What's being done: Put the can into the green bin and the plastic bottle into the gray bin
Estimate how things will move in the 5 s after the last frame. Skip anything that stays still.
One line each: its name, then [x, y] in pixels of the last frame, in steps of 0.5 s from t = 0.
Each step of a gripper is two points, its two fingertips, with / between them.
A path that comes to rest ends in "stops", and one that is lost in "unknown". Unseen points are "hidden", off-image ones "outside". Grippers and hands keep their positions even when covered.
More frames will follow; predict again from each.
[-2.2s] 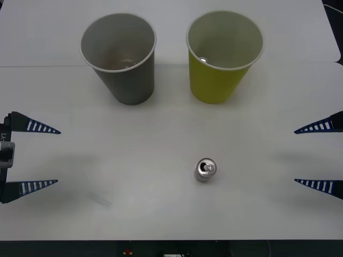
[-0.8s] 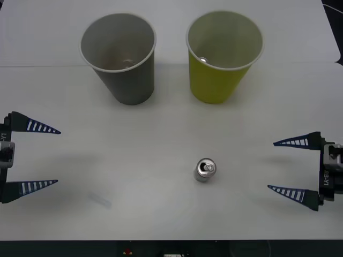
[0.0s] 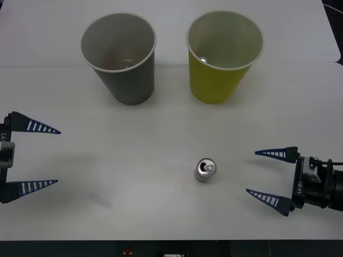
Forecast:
green drink can with silver top: [205, 170] [205, 170] [205, 170] [206, 170] [207, 167] [209, 164] [216, 161] [239, 159] [256, 151] [260, 113] [265, 75]
robot's right gripper: [249, 189]/[256, 155] [227, 188]/[235, 155] [208, 185]/[218, 153] [195, 187]/[206, 155] [190, 173]/[196, 160] [192, 165]/[193, 163] [204, 161]/[204, 159] [226, 160]/[227, 157] [245, 154]/[246, 152] [260, 141]/[261, 139] [260, 89]/[262, 86]

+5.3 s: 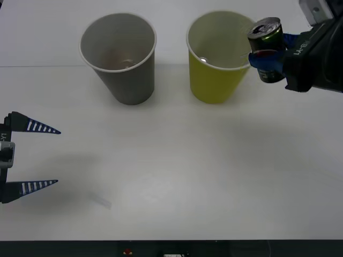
green drink can with silver top: [267, 50] [256, 17] [245, 5] [238, 7] [235, 14] [235, 24] [235, 30] hidden hidden hidden hidden
robot's right gripper: [254, 49]/[257, 47] [246, 8]/[248, 6] outside [227, 2]/[229, 1] [226, 13]/[228, 12] [227, 28]/[228, 27] [220, 34]/[235, 21] [214, 38]/[241, 15] [210, 10]/outside [222, 26]/outside [228, 97]/[253, 63]

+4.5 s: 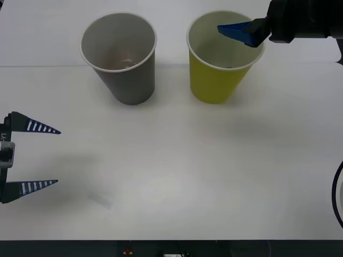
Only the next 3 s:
robot's right gripper: [221, 23]/outside [228, 94]/[253, 60] [233, 129]/[252, 92] [242, 151]/[257, 115] [262, 167]/[270, 129] [279, 175]/[281, 135] [294, 178]/[294, 135]

